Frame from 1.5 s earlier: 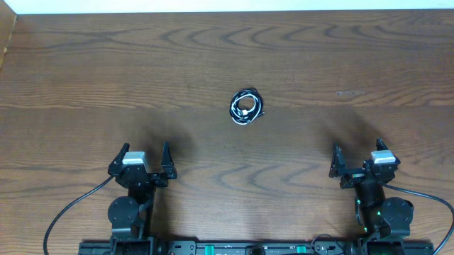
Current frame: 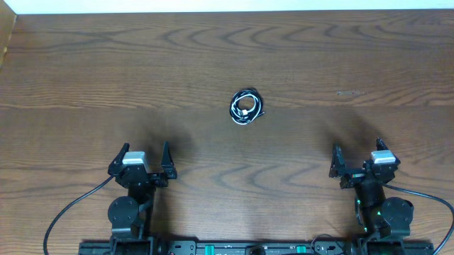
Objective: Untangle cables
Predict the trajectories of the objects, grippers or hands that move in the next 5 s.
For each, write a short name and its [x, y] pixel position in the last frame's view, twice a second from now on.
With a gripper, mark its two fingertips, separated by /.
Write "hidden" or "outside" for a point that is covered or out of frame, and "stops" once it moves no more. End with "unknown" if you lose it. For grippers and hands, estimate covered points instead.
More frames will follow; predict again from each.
robot's left gripper: [131, 143]/[167, 143] [156, 142]/[186, 147] [167, 141]/[198, 167] [174, 129]/[203, 133] [188, 139]/[217, 135] [181, 124]/[213, 120] [183, 123]/[214, 119] [184, 122]/[214, 118] [190, 125]/[220, 119] [204, 120]/[231, 112] [204, 115]/[232, 107]
robot's right gripper: [335, 144]/[375, 140] [311, 159]/[335, 141] [324, 161]/[347, 136] [300, 113]/[320, 100] [249, 128]/[272, 124] [248, 97]/[278, 95] [249, 96]/[263, 94] [249, 96]/[252, 95] [246, 94]/[246, 94] [234, 83]/[234, 83] [253, 86]/[275, 85]

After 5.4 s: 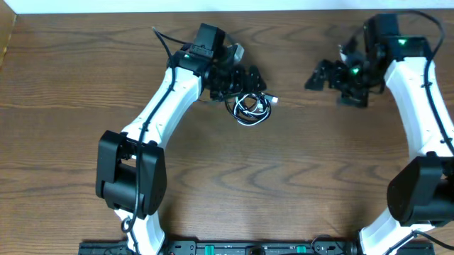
long black cable: [245, 100] [247, 101] [250, 100] [252, 97] [259, 69] [216, 35] [184, 89] [203, 45] [140, 103] [143, 106] [131, 104]
white cable: [253, 107] [253, 108] [257, 102] [258, 99] [262, 103] [243, 82] [240, 93] stops
coiled black cable: [251, 108] [251, 108] [252, 107] [255, 107] [261, 106] [237, 94] [223, 97] stops
robot's left gripper: [239, 92]/[266, 86] [247, 91]/[272, 92] [258, 90]/[259, 90] [265, 42]/[266, 42] outside outside outside [164, 7]/[166, 7] [90, 53]/[91, 51] [107, 83]/[117, 72] [119, 86]/[131, 74]
robot's right gripper: [306, 87]/[335, 101] [294, 99]/[325, 107] [295, 98]/[327, 105] [279, 100]/[307, 107] [253, 108]/[284, 113] [263, 118]/[294, 126] [263, 102]/[290, 112] [254, 112]/[284, 119] [257, 113]/[288, 120] stops

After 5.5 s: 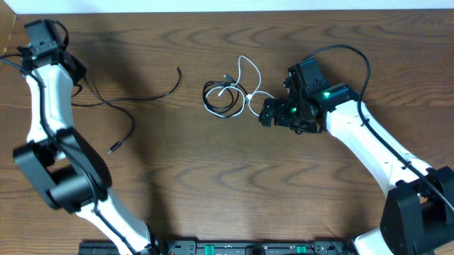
long black cable: [119, 103] [116, 101] [113, 98] [115, 93] [135, 81] [163, 41] [155, 48] [147, 55] stops
robot's left gripper: [58, 85]/[70, 74] [39, 97]/[49, 87] [59, 95]/[60, 94] [5, 33]/[6, 32] outside outside outside outside [170, 45]/[191, 42] [187, 50]/[204, 49] [196, 53]/[197, 53]
robot's right gripper: [260, 119]/[291, 124] [262, 125]/[294, 128] [262, 125]/[294, 128] [264, 129]/[296, 133] [269, 141]/[301, 144] [269, 142]/[302, 144] [269, 142]/[301, 143] [270, 148]/[302, 148] stops

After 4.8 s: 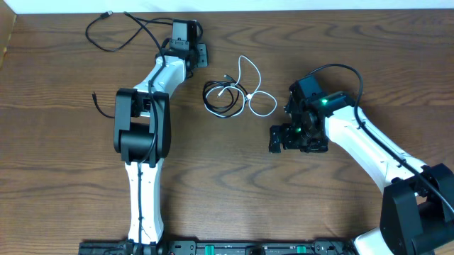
long black cable: [145, 56] [145, 56] [145, 56] [145, 56] [145, 56] [145, 56] [158, 58] [170, 59] [182, 61] stops
robot's left gripper: [192, 52]/[202, 52] [194, 49]/[195, 49] [166, 13]/[191, 11] [183, 53]/[200, 58] [187, 60]/[196, 63] [186, 61]/[196, 63] [191, 59]/[192, 59] [197, 32]/[198, 32] [182, 12]/[184, 12] [144, 61]/[175, 55] [173, 100]/[198, 101]
robot's right gripper: [270, 149]/[302, 149] [271, 151]/[304, 152] [271, 151]/[303, 151] [271, 151]/[304, 151] [271, 150]/[303, 150] [271, 150]/[303, 150] [271, 150]/[303, 150] [271, 150]/[304, 151] [258, 129]/[286, 133] [259, 68]/[291, 69] [256, 78]/[289, 78]

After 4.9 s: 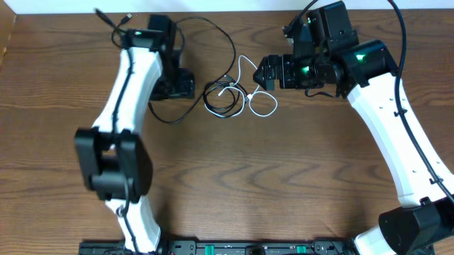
long black cable: [182, 61] [181, 59] [180, 58] [182, 59] [192, 61] [205, 58] [200, 62] [193, 66] [191, 69] [194, 74] [205, 70]
white cable: [240, 93] [240, 93] [240, 93] [240, 93] [242, 94] [249, 100] stops
coiled black cable: [223, 97] [223, 97] [223, 97] [223, 97] [225, 98] [232, 105] [236, 107] stops
robot's left gripper: [166, 96]/[191, 95] [182, 103]/[204, 107] [187, 101]/[202, 105] [198, 102]/[199, 102] [207, 51]/[208, 52] [189, 55]/[191, 56] [182, 47]/[184, 48] [177, 42]/[178, 43] [174, 39]/[175, 40] [137, 33]/[139, 33] [68, 67]/[101, 52]
robot's right gripper: [255, 78]/[288, 77] [259, 79]/[293, 78] [259, 79]/[294, 78] [261, 82]/[295, 81] [251, 70]/[281, 71] [215, 76]/[244, 62] [209, 57]/[237, 43] [190, 65]/[216, 47] [204, 53]/[204, 53] [212, 68]/[212, 68] [226, 80]/[226, 80]

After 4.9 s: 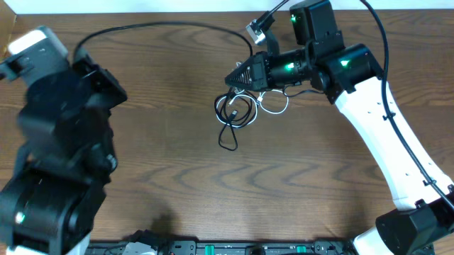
long black cable: [200, 64] [221, 89] [226, 105] [219, 114] [216, 115] [209, 126] [213, 117] [194, 119] [204, 113] [211, 103] [203, 97]
robot's left gripper: [70, 59]/[88, 50] [94, 76]/[133, 66] [181, 82]/[212, 96] [210, 79]/[232, 95] [212, 80]/[230, 93] [212, 83]/[217, 86] [211, 72]/[212, 72] [192, 73]/[193, 74] [195, 64]/[197, 64] [180, 42]/[181, 42] [174, 33]/[175, 32]
robot's right gripper: [227, 81]/[227, 81] [228, 77]/[228, 77] [228, 73]/[228, 73] [219, 68]/[219, 68] [209, 68]/[209, 68] [203, 74]/[203, 74] [201, 64]/[215, 79] [226, 56]/[249, 68] [214, 71]/[241, 63] [215, 87]/[236, 63] [214, 86]/[237, 62]

